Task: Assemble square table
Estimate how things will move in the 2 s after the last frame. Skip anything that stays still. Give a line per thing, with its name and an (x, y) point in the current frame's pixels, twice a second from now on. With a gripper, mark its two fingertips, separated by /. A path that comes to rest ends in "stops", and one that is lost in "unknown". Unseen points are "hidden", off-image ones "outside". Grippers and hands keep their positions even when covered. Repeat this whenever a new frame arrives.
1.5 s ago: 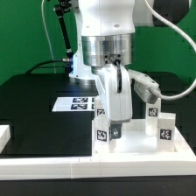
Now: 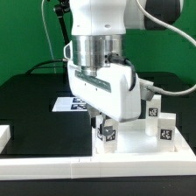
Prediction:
gripper: (97, 128)/(105, 133) (95, 127)/(93, 133) (102, 126)/(94, 132) (110, 121)/(94, 134) (117, 96)/(101, 106)

